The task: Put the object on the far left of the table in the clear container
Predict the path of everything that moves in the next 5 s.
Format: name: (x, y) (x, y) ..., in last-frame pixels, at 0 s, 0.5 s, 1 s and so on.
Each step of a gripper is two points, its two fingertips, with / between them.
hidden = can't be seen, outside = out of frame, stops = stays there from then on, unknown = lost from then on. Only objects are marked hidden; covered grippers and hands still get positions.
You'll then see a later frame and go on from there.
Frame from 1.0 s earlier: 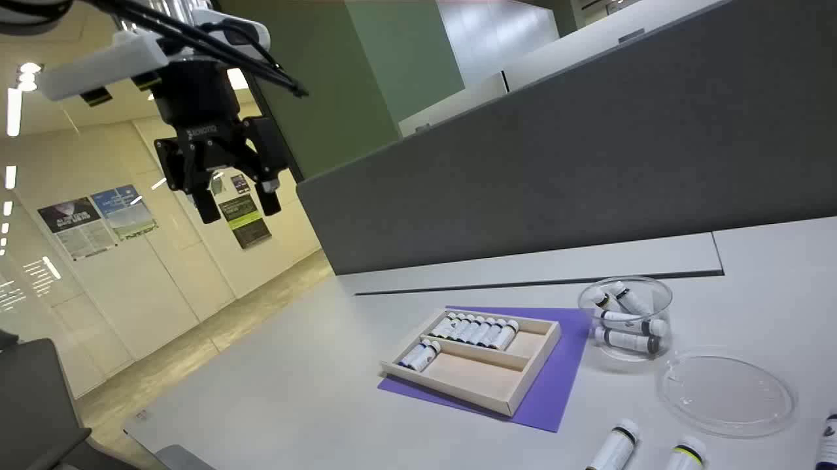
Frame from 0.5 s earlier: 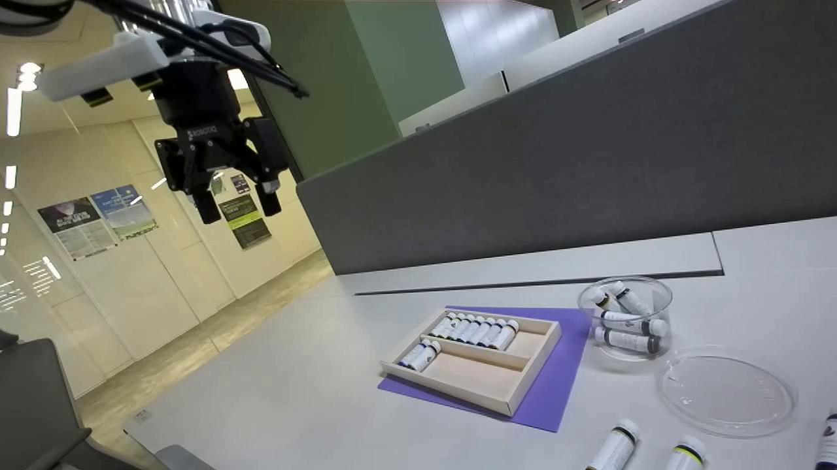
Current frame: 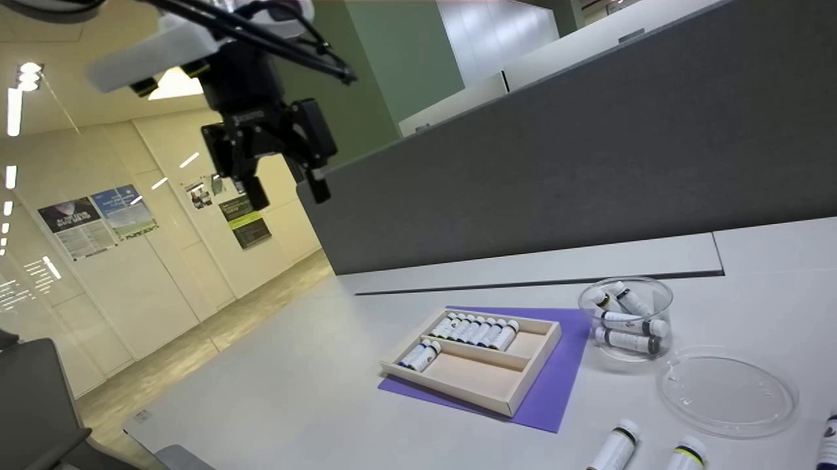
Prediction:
small white bottle with dark band: (613, 449) (613, 449) (613, 449) (613, 449) (613, 449) (613, 449) (613, 449) hidden (596, 401) (569, 332) (583, 317)
gripper: (324, 199)/(266, 206) (533, 228)/(449, 233) (620, 309)/(518, 295) (614, 338)/(515, 319) (623, 437)/(533, 401) outside/(538, 434) outside/(561, 456) outside/(586, 469) (606, 412)/(589, 405) (578, 345)/(563, 339) (585, 323)/(571, 317)

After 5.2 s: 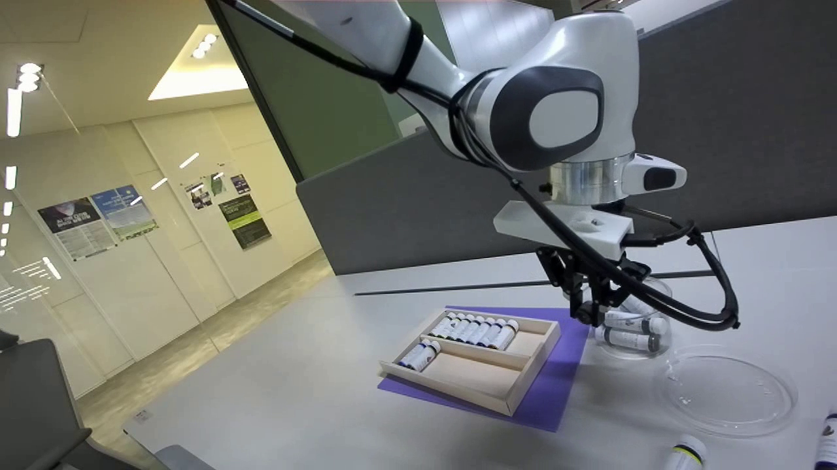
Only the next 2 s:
small white bottle with dark band: (590, 312) (596, 301) (604, 292) (620, 300) (624, 316)
gripper: (596, 322)/(582, 317) (599, 316)/(585, 311) (610, 298)/(596, 292) (629, 308)/(614, 300) (637, 302)/(589, 279)

